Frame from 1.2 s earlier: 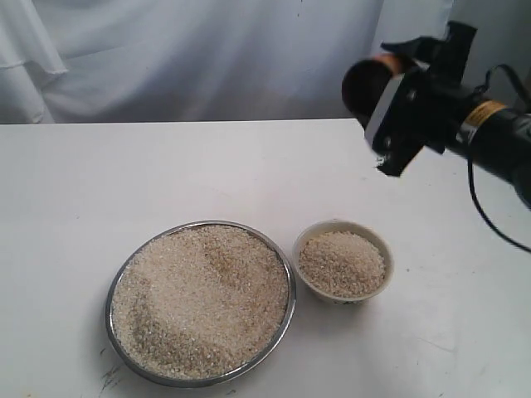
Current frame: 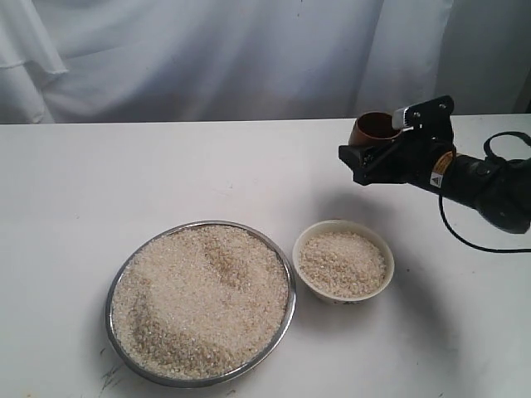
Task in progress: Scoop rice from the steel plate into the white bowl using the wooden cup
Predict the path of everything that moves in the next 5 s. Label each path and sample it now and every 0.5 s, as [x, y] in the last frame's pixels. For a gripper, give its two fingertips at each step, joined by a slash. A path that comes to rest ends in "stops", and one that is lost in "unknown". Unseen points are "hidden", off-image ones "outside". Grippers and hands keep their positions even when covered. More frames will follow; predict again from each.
wooden cup: [373, 140] [368, 157] [362, 173] [359, 181] stops
robot's right gripper: [343, 152]/[379, 138] [332, 187]/[364, 170] [331, 193]/[362, 176] [330, 191]/[361, 177] [323, 194]/[365, 175] [322, 147]/[366, 122] [370, 109]/[390, 97] [316, 125]/[344, 117] [307, 137]/[346, 119] [369, 114]/[369, 114] [511, 74]/[511, 74]

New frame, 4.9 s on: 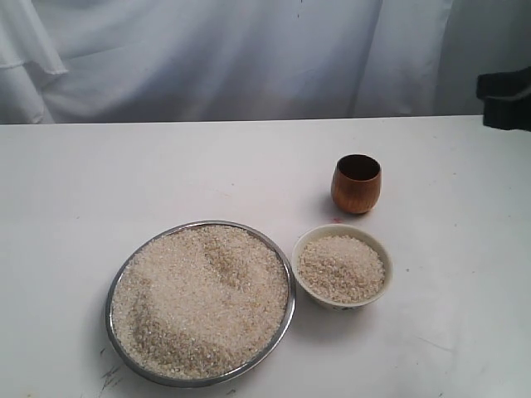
robot's right gripper: [489, 80]/[489, 80] outside outside outside outside outside outside stops

